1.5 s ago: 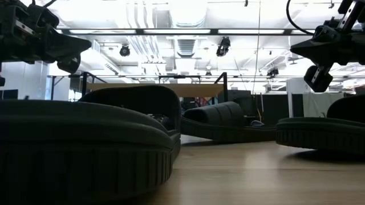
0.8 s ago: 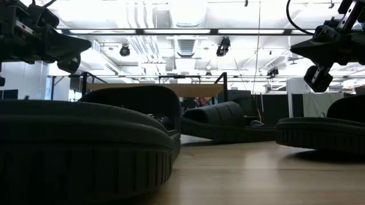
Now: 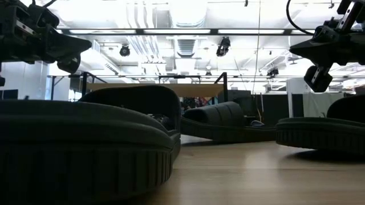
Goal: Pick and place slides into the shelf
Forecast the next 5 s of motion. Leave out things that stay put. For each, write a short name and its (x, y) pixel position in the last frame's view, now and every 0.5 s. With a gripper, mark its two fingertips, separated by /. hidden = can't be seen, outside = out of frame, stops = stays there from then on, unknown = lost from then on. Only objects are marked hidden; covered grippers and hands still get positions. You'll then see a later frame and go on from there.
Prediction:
robot's left gripper: (87, 51)/(87, 51) (87, 51)/(87, 51) (87, 51)/(87, 51) (87, 51)/(87, 51) (87, 51)/(87, 51) (87, 51)/(87, 51) (87, 29)/(87, 29) outside outside outside outside
robot's right gripper: (290, 51)/(290, 51) (290, 51)/(290, 51) (290, 51)/(290, 51) (290, 51)/(290, 51) (290, 51)/(290, 51) (290, 51)/(290, 51) (290, 38)/(290, 38) outside outside outside (249, 22)/(249, 22)

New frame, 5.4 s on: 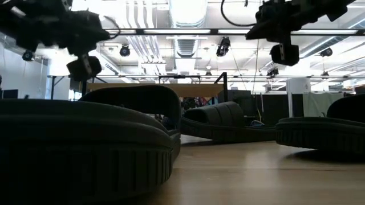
black slide sandal with ribbed strap: (228, 124) (228, 124) (228, 124) (228, 124) (228, 124) (228, 124) (228, 124) (228, 124) (233, 126) (217, 77) (203, 39)
robot's left gripper: (106, 34)/(106, 34) (106, 26)/(106, 26) outside (144, 18)/(144, 18) outside outside (121, 10)/outside (116, 16)/(114, 5) (116, 20)/(113, 9) (114, 19)/(111, 8) (110, 16)/(107, 5)
robot's right gripper: (245, 40)/(245, 40) (241, 57)/(241, 57) (237, 77)/(237, 77) (237, 81)/(237, 81) (229, 73)/(233, 82) (226, 75)/(236, 94) (226, 105)/(238, 120) (198, 106)/(210, 122) (213, 115)/(216, 118) (194, 63)/(195, 64) (185, 21)/(186, 22)

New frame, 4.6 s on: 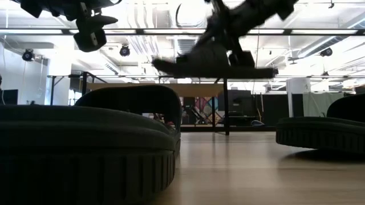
black slide sandal with ribbed strap: (213, 65) (201, 33) (179, 56) (170, 69) (176, 73) (181, 77) (182, 77) (183, 77) (184, 77) (179, 76) (175, 74)
wooden shelf with black metal frame: (155, 101) (155, 101) (155, 101) (155, 101) (159, 101) (163, 101) (163, 101) (163, 101) (163, 101) (156, 100) (149, 99)
robot's left gripper: (112, 20)/(110, 8) (105, 18)/(102, 7) (93, 31)/(91, 23) (86, 38)/(85, 32) (86, 39)/(85, 32) (87, 39)/(86, 32) (87, 39)/(86, 32) (91, 36)/(90, 29) (94, 39)/(94, 32) stops
robot's right gripper: (191, 49)/(192, 49) (184, 22)/(185, 24) (168, 47)/(169, 50) (159, 60)/(160, 62) (160, 68)/(165, 75) (165, 63)/(174, 70) (191, 69)/(201, 70) (202, 74)/(205, 75) (206, 86)/(206, 86) (196, 85)/(196, 85) (199, 80)/(199, 80)

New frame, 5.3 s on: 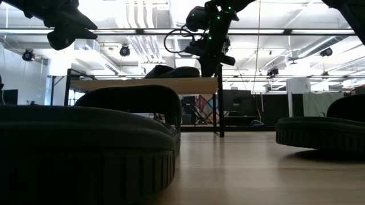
robot's left gripper: (95, 40)/(96, 34) (95, 41)/(96, 35) (96, 42)/(96, 36) (97, 44)/(97, 38) (97, 44)/(97, 38) (97, 44)/(98, 38) (103, 47)/(104, 42) (110, 44)/(112, 39) (111, 46)/(112, 41) (110, 44)/(112, 39) (108, 41)/(109, 35)
robot's right gripper: (202, 82)/(202, 82) (206, 60)/(206, 60) (204, 72)/(204, 72) (209, 82)/(209, 82) (177, 51)/(177, 51) (177, 52)/(179, 51) (171, 68)/(173, 63) (171, 77)/(172, 73) (175, 74)/(175, 74) (187, 54)/(187, 54) (187, 74)/(189, 73)

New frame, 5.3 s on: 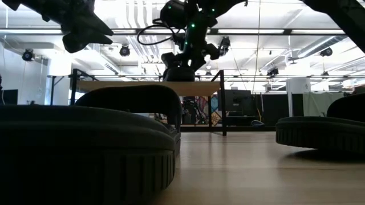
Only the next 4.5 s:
robot's left gripper: (107, 39)/(108, 33) (105, 39)/(106, 33) (106, 40)/(106, 34) (106, 40)/(107, 34) (107, 42)/(108, 36) (107, 42)/(108, 36) (107, 42)/(108, 36) (107, 42)/(108, 36) (101, 43)/(99, 35) (87, 8)/outside
robot's right gripper: (184, 76)/(188, 75) (183, 67)/(192, 65) (200, 75)/(202, 74) (201, 82)/(201, 82) (195, 85)/(195, 86) (190, 82)/(190, 82) (218, 60)/(218, 60) (240, 39)/(248, 40) (241, 36)/(254, 40) (270, 32)/(284, 39)

